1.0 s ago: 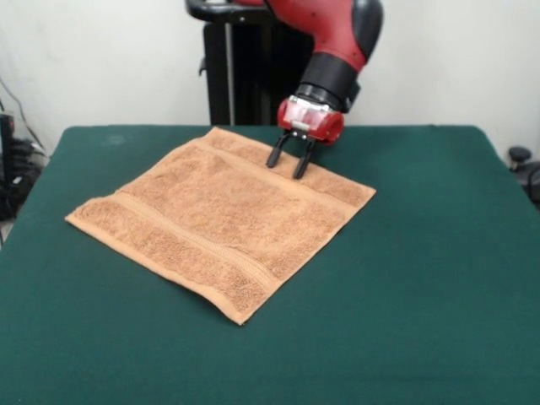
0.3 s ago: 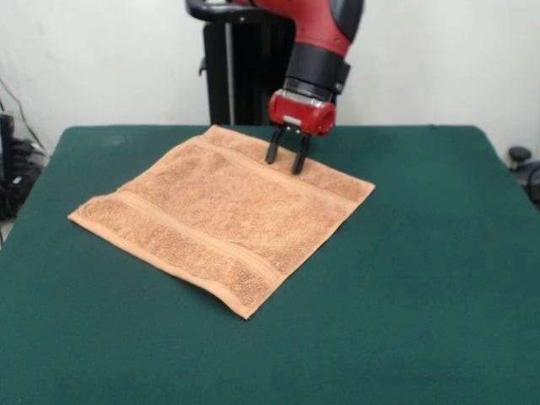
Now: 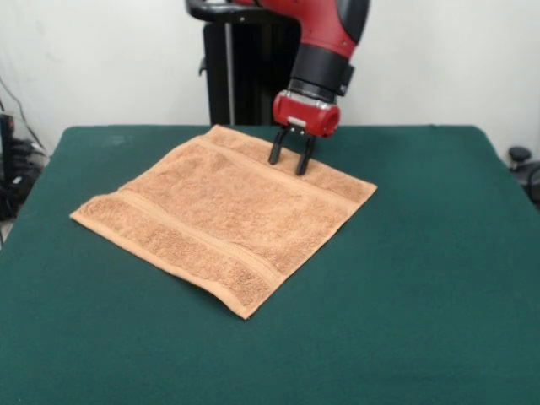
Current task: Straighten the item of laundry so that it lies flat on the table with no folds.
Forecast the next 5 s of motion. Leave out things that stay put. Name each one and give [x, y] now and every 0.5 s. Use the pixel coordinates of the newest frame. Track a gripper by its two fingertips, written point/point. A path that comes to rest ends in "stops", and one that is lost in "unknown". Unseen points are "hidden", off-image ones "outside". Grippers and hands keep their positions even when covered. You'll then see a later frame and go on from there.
orange towel: [228, 213] [229, 213] [229, 213] [229, 212] [229, 212] [229, 212] [230, 211] [231, 210] [237, 208] [256, 200] [266, 196]
gripper: [296, 173]/[277, 165] [298, 176]/[279, 166] [298, 176]/[279, 166] [298, 176]/[280, 166] [298, 177]/[282, 166] [298, 177]/[282, 166] [297, 177]/[283, 166] [297, 177]/[283, 166] [306, 176]/[292, 165] [334, 172]/[318, 163] [346, 169]/[328, 160]

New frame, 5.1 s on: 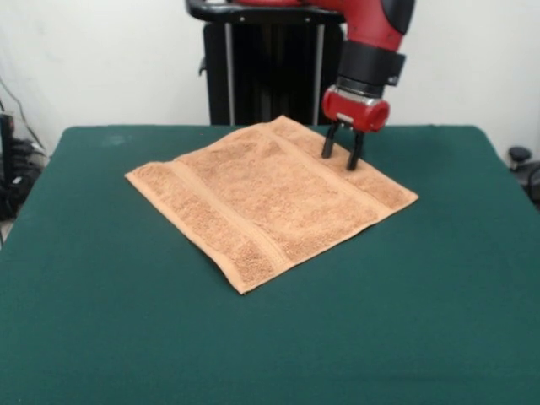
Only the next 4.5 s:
gripper: [347, 168]/[329, 160] [354, 159]/[335, 152] [334, 136]/[315, 131] [313, 113]/[295, 108] [291, 112]/[272, 109] [271, 116]/[252, 113] [261, 116]/[241, 113] [249, 130]/[230, 127] stops

